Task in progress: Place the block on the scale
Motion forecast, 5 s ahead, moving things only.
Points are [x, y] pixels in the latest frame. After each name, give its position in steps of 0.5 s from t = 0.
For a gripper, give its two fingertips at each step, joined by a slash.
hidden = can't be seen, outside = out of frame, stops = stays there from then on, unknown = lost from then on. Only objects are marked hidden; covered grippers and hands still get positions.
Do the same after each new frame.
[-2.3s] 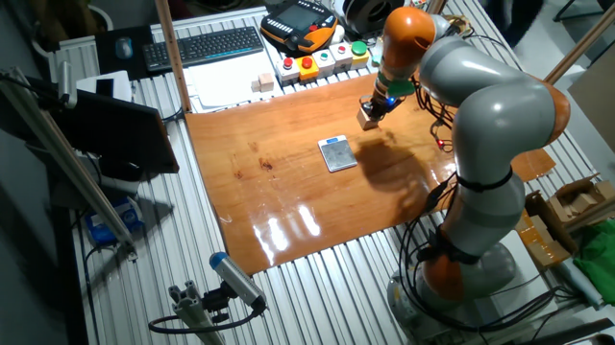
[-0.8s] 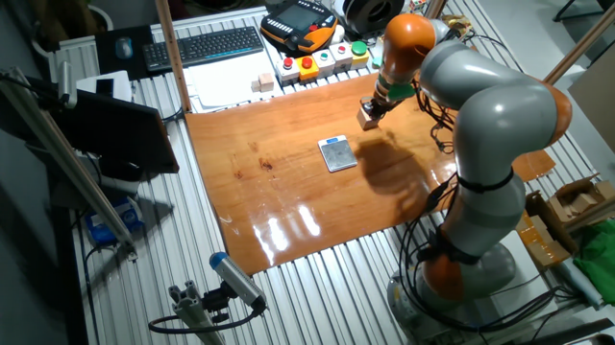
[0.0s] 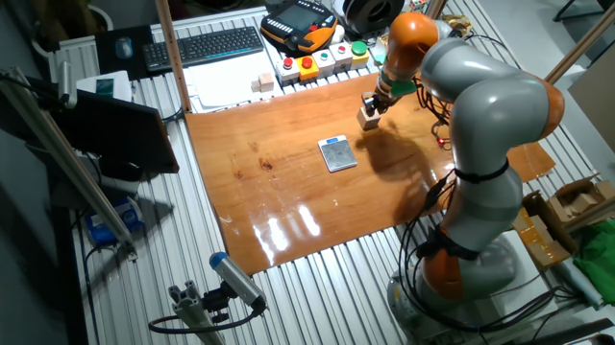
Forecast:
gripper: [368, 113]/[377, 111] [363, 113]/[381, 107] [361, 113]/[380, 107] [361, 113]/[381, 107] stops

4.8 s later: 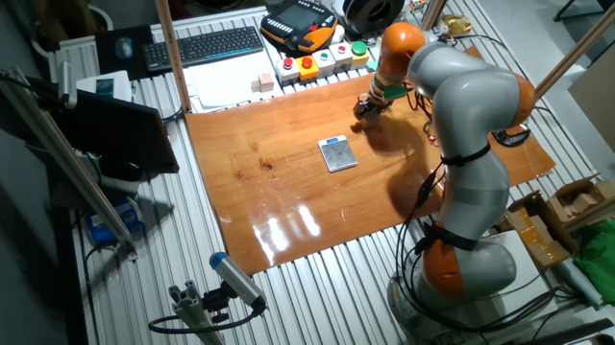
wooden block: [368, 118] [369, 118] [369, 117] [367, 119] [362, 125] [359, 129] [357, 131] [356, 131] [355, 132] [354, 133] [348, 140]
gripper: [356, 117]/[375, 111] [359, 116]/[373, 112] [360, 114]/[375, 109] [357, 118]/[372, 114] [352, 124]/[368, 119] [348, 128]/[364, 123] [346, 130]/[362, 124] [346, 129]/[362, 125] [346, 129]/[363, 125] [343, 132]/[359, 127] [337, 139]/[353, 134]

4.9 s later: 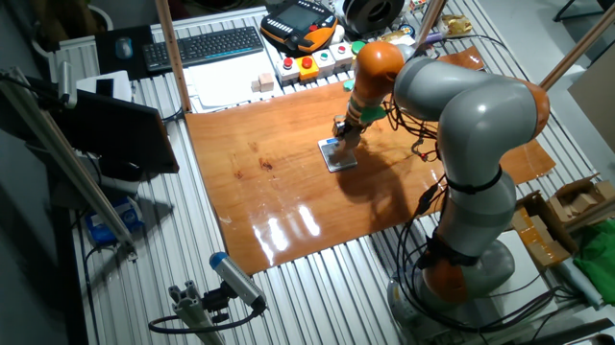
wooden block: [349, 139] [345, 144] [342, 147] stops
gripper: [338, 138]/[354, 133] [335, 142]/[350, 136] [333, 144]/[349, 139] stops

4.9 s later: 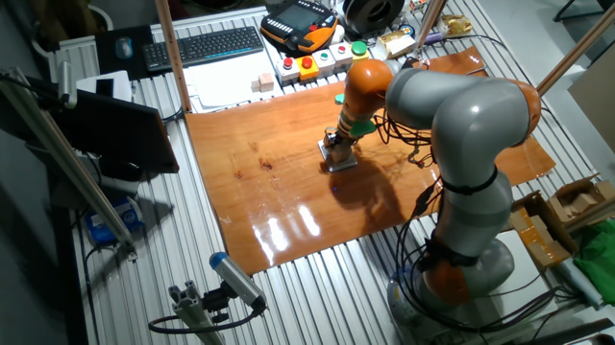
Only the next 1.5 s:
gripper: [329, 148]/[347, 143] [330, 146]/[349, 141] [332, 142]/[351, 137] [338, 138]/[354, 134]

